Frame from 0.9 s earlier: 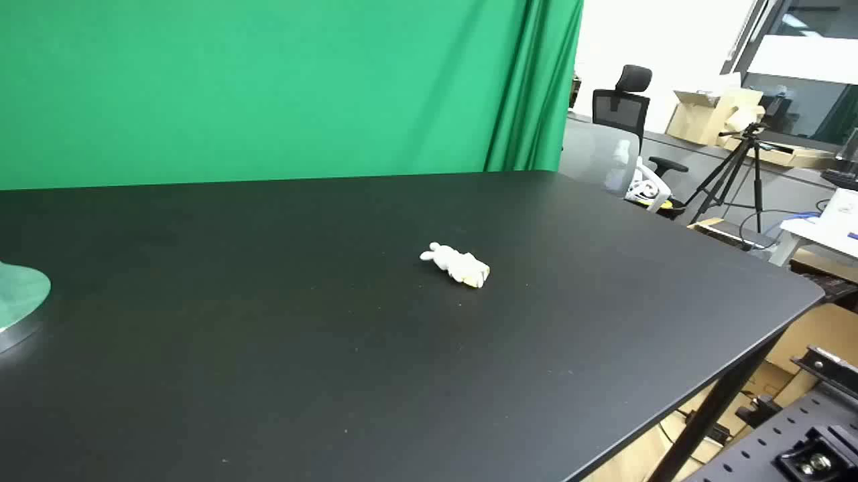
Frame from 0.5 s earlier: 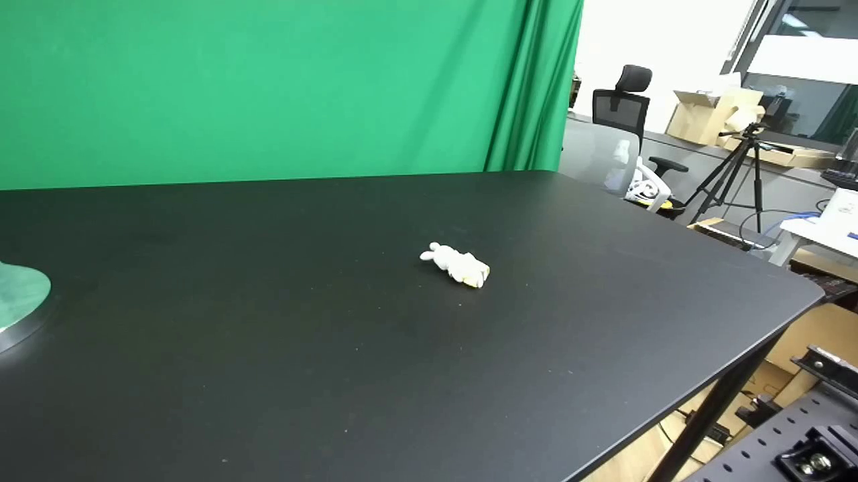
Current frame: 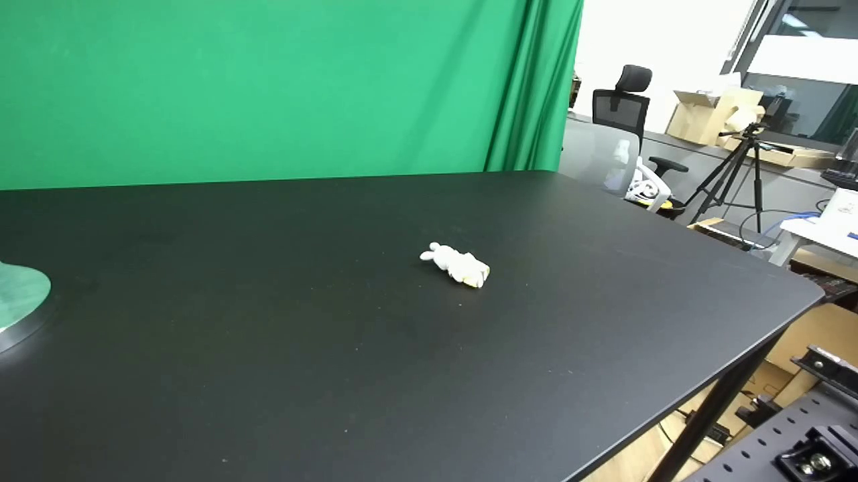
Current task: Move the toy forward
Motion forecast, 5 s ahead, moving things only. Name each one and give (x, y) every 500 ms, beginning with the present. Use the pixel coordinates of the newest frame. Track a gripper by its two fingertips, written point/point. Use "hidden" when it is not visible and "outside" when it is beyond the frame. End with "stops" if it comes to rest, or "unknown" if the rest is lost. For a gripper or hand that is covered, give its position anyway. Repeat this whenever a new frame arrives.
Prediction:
gripper: outside outside outside (565, 16)/(531, 27) (550, 35)/(509, 44) (527, 94)/(489, 104) (490, 127)/(455, 140) (472, 173)/(438, 189) (469, 183)/(436, 201) (457, 204)/(428, 229) (467, 233)/(440, 261)

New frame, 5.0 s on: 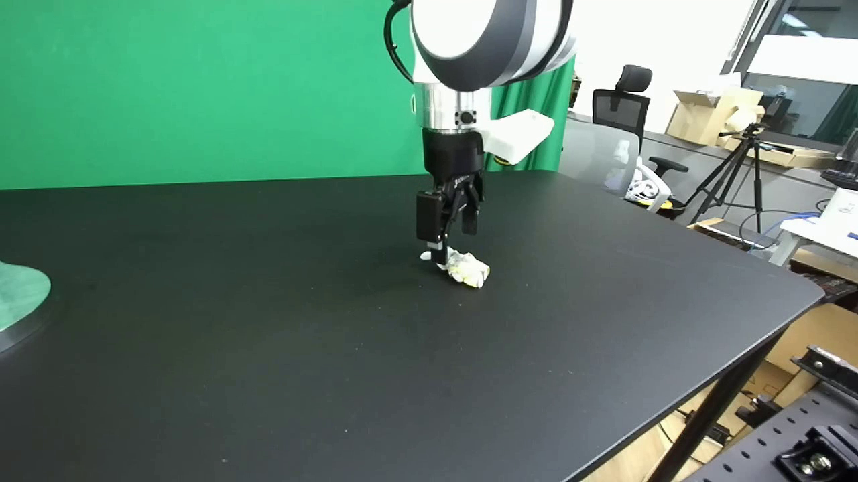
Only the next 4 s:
small white plush toy: (457, 265) (457, 265) (459, 265) (428, 256) (417, 247) (436, 240) (451, 235) stops
gripper: (467, 233)/(440, 261) (467, 248)/(442, 276) (452, 256)/(439, 269) (424, 261)/(409, 268) (409, 233)/(391, 235) (437, 225)/(419, 224) (455, 237)/(438, 237) (460, 235)/(427, 235) (453, 208)/(406, 210)

